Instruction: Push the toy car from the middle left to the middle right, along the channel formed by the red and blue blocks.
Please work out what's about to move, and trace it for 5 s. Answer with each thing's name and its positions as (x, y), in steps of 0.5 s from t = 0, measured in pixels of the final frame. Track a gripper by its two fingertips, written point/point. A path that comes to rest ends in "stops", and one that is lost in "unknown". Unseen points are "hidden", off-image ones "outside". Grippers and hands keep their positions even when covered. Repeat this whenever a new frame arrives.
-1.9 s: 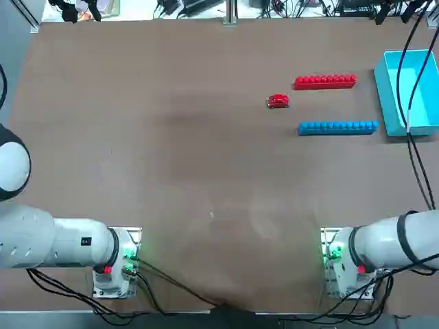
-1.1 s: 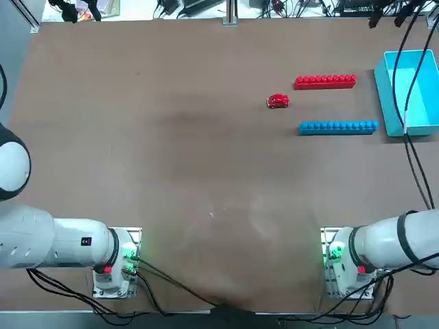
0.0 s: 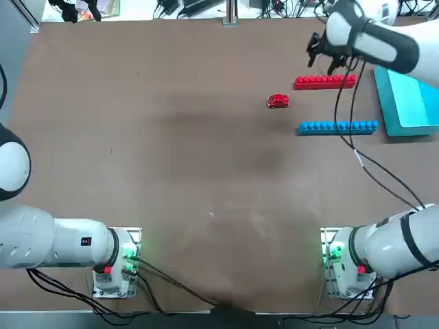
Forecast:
red toy car: (278, 101) (278, 101) (278, 101) (278, 101) (278, 101) (278, 101) (278, 101) (278, 101) (276, 100) (273, 99) (268, 98)
right gripper: (309, 66)/(329, 74) (294, 74)/(311, 86) (287, 80)/(299, 95) (283, 84)/(290, 101) (282, 87)/(287, 103) (281, 90)/(286, 105) (281, 93)/(284, 106) (280, 95)/(284, 106) (279, 94)/(283, 105) (276, 93)/(279, 104) (270, 91)/(274, 103)

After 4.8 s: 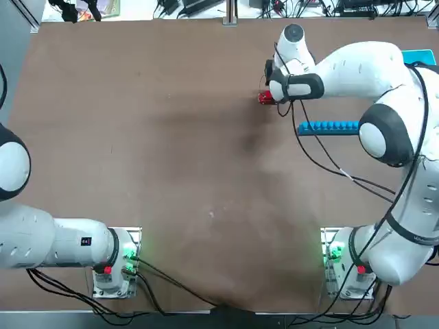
red toy car: (269, 98) (265, 97) (261, 96) (258, 95) (256, 95) (263, 95) (295, 96) (339, 96) (366, 98) stops
right gripper: (272, 92)/(275, 104) (268, 90)/(271, 103) (264, 89)/(268, 102) (261, 89)/(264, 101) (258, 88)/(262, 101) (255, 84)/(260, 99) (255, 75)/(262, 92) (262, 64)/(270, 80) (280, 51)/(290, 67) (302, 38)/(317, 52) (327, 24)/(346, 34)

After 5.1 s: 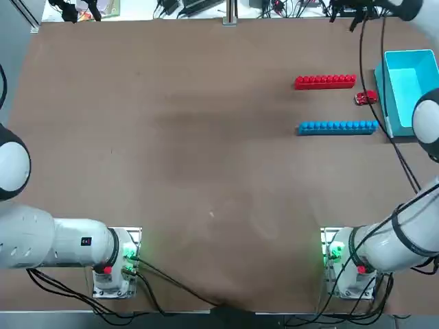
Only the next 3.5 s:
right gripper: (331, 22)/(351, 31) (352, 22)/(374, 27) (363, 21)/(386, 22) (371, 19)/(393, 17) (369, 19)/(392, 17) (369, 22)/(394, 22) stops

